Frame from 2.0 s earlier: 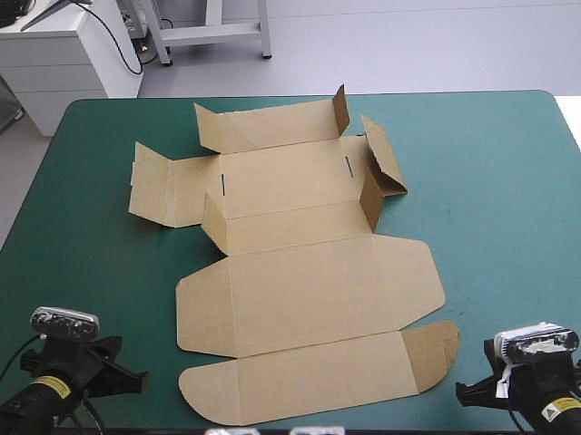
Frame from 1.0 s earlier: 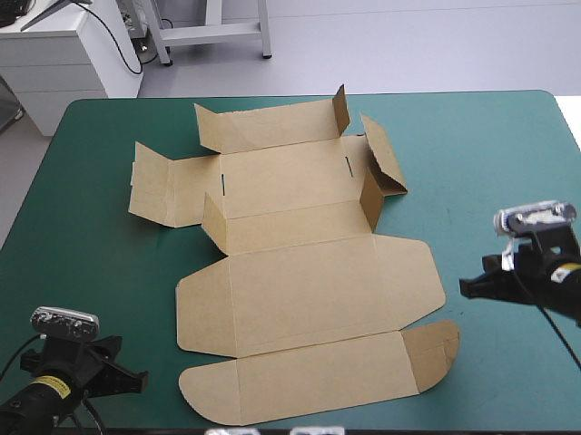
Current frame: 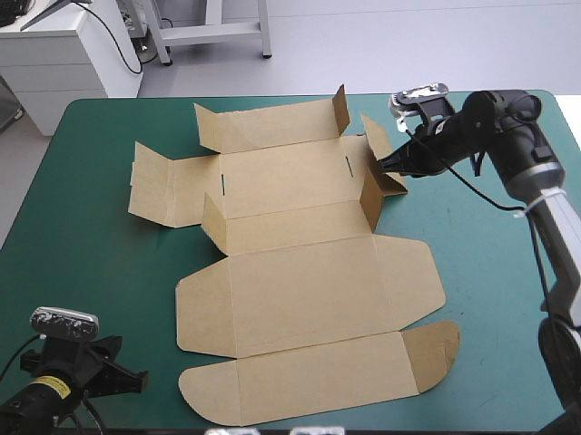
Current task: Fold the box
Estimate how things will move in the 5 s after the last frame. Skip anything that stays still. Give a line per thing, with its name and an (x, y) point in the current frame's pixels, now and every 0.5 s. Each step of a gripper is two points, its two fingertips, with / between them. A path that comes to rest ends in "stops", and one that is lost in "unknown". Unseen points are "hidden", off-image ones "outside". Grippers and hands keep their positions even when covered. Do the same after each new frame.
brown cardboard box: (296, 257) (296, 257) (296, 257) (299, 260) (299, 271) (290, 291) (282, 311) (283, 310) stops
left gripper: (148, 375)/(145, 389) (148, 375)/(145, 389) (148, 375)/(145, 389) (148, 375)/(145, 389) (148, 375)/(145, 389) (148, 375)/(145, 389) (148, 375)/(145, 389) (148, 375)/(145, 388) (148, 374)/(145, 388) (148, 373)/(145, 387) (146, 350)/(143, 364)
right gripper: (379, 162)/(382, 170) (354, 161)/(367, 173) (344, 173)/(361, 188) (339, 189)/(360, 201) (335, 202)/(354, 206) (319, 221)/(330, 216) (302, 240)/(307, 227) (315, 230)/(319, 221) (328, 220)/(332, 214) (340, 210)/(345, 207) (386, 174)/(392, 181)

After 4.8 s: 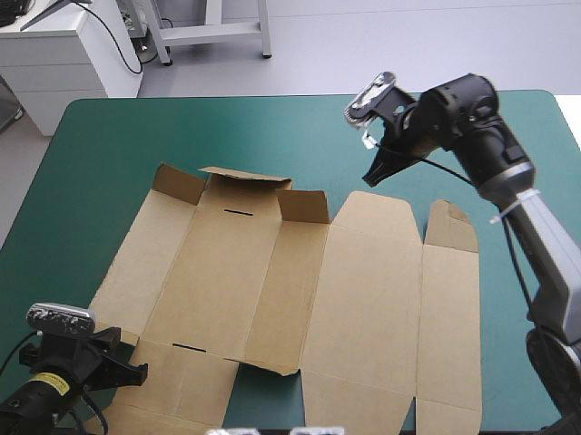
brown cardboard box: (287, 309) (287, 309) (287, 309) (287, 309) (287, 309) (287, 309) (288, 309) (289, 309) (291, 305) (303, 293) (317, 281)
left gripper: (148, 367)/(144, 382) (144, 314)/(141, 326) (149, 236)/(148, 247) (116, 234)/(114, 249) (96, 237)/(92, 253) (127, 259)/(117, 265) (155, 274)/(140, 273) (156, 278)/(146, 275) (158, 266)/(153, 264) (183, 230)/(179, 227) (236, 210)/(232, 205)
right gripper: (365, 179)/(371, 185) (428, 168)/(433, 178) (465, 238)/(467, 248) (459, 244)/(462, 255) (454, 249)/(457, 261) (451, 247)/(454, 259) (449, 246)/(452, 257) (449, 246)/(452, 257) (450, 244)/(452, 256) (451, 240)/(454, 251) (454, 236)/(456, 247)

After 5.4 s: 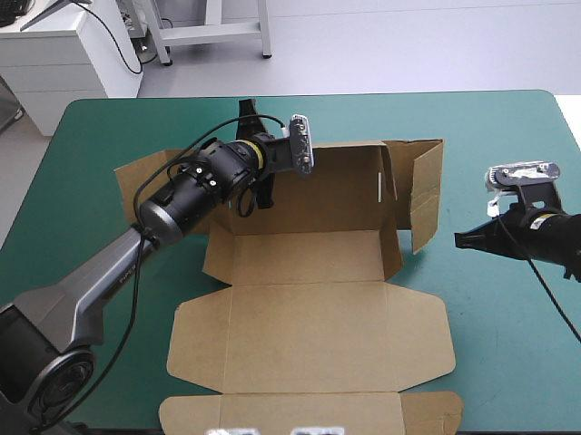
brown cardboard box: (302, 281) (320, 275) (334, 281) (334, 286) (334, 286) (332, 288) (351, 275) (344, 283) (340, 285) (339, 285) (335, 285)
left gripper: (267, 207)/(264, 201) (290, 199)/(289, 193) (302, 201)/(301, 194) (301, 207)/(300, 199) (300, 208)/(300, 201) (300, 208)/(300, 201) (299, 195)/(297, 188) (308, 197)/(307, 189) (312, 198)/(311, 190) stops
right gripper: (455, 235)/(456, 246) (454, 233)/(455, 244) (450, 230)/(451, 241) (448, 199)/(450, 210) (436, 156)/(437, 166) (428, 155)/(431, 163) (437, 163)/(440, 172) (434, 189)/(437, 199) (426, 220)/(429, 230) (423, 243)/(427, 240) (427, 258)/(428, 234)

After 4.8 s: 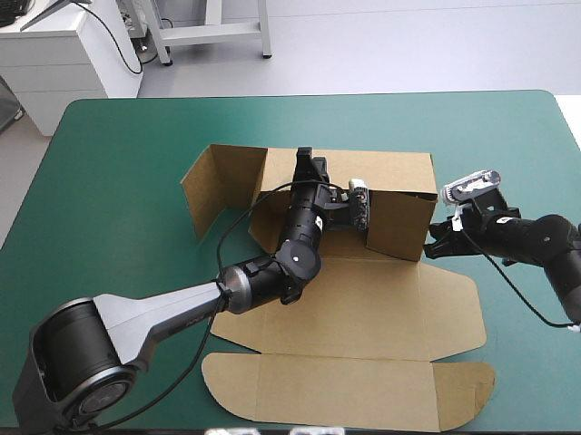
brown cardboard box: (339, 285) (331, 285) (330, 285) (331, 285) (349, 282) (338, 280) (328, 283) (327, 285) (341, 294) stops
left gripper: (314, 198)/(313, 190) (313, 198)/(312, 190) (313, 198)/(312, 190) (314, 197)/(313, 189) (318, 193)/(317, 186) (307, 189)/(306, 182) (309, 195)/(307, 178) (322, 208)/(319, 171) (360, 231)/(358, 201) (368, 240)/(367, 220) (274, 182)/(266, 171)
right gripper: (425, 251)/(430, 229) (429, 266)/(426, 239) (429, 271)/(424, 244) (411, 242)/(404, 219) (417, 227)/(423, 196) (399, 223)/(415, 203) (391, 225)/(408, 216) stops

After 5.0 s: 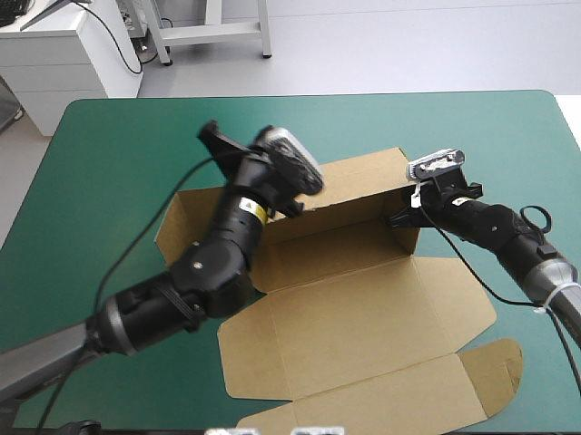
brown cardboard box: (341, 297) (342, 296) (343, 295) (343, 294) (342, 291) (340, 288) (343, 291) (344, 287) (328, 244) (308, 213) (326, 198)
left gripper: (270, 179)/(261, 169) (227, 177)/(221, 172) (184, 175)/(181, 176) (142, 173)/(141, 180) (143, 178)/(143, 186) (145, 184)/(144, 191) (147, 187)/(146, 194) (149, 183)/(148, 190) (154, 159)/(154, 166) (154, 141)/(154, 147) (157, 136)/(157, 142)
right gripper: (389, 222)/(405, 214) (383, 205)/(401, 204) (377, 188)/(397, 193) (371, 171)/(393, 183) (372, 172)/(393, 184) (374, 173)/(392, 185) (371, 181)/(391, 194) (371, 184)/(392, 197) (399, 144)/(408, 158) (403, 121)/(405, 134) (422, 114)/(424, 130)

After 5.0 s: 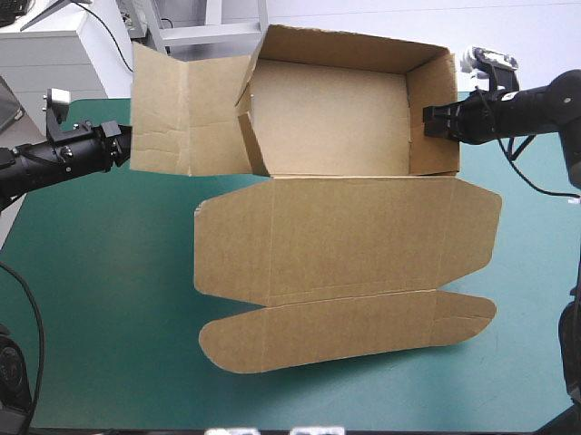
brown cardboard box: (327, 198) (339, 210) (320, 197) (319, 197) (314, 204) (305, 209) (290, 212) (294, 227) (295, 246) (298, 250) (300, 247)
left gripper: (157, 136)/(157, 142) (157, 136)/(157, 142) (157, 136)/(157, 142) (168, 136)/(168, 143) (178, 144)/(178, 151) (184, 150)/(185, 157) (185, 152)/(187, 159) (192, 168)/(193, 176) (201, 184)/(199, 196) (206, 176)/(196, 194) (208, 176)/(187, 193)
right gripper: (423, 114)/(425, 130) (445, 118)/(442, 132) (438, 118)/(445, 121) (428, 118)/(435, 122) (399, 117)/(407, 121) (372, 118)/(380, 122) (348, 121)/(357, 125) (333, 133)/(343, 135) (311, 150)/(321, 152) stops

